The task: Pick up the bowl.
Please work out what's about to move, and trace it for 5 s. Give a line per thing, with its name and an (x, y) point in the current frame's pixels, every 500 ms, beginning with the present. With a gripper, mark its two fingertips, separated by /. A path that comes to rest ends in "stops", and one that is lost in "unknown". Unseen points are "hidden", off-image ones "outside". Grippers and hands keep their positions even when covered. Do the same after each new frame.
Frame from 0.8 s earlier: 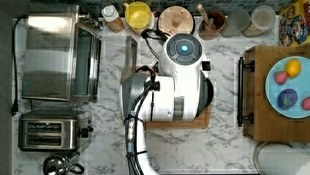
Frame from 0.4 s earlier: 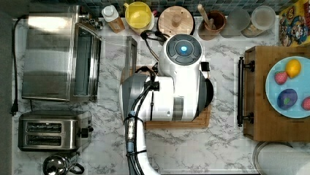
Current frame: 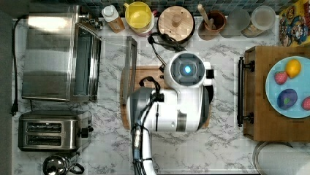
black bowl: (194, 91) (194, 91) (194, 91) (194, 91) (194, 91) (194, 91) (194, 91) (195, 90) (196, 88) (190, 91) (171, 90)
gripper: (179, 80)/(175, 77) (201, 101)/(198, 97) (225, 109)/(216, 98) (226, 107)/(216, 98) (224, 101)/(214, 93) (221, 105)/(211, 97) (221, 107)/(211, 100) (217, 104)/(208, 98) (215, 100)/(212, 98) (215, 102)/(212, 100) (195, 98)/(192, 96)

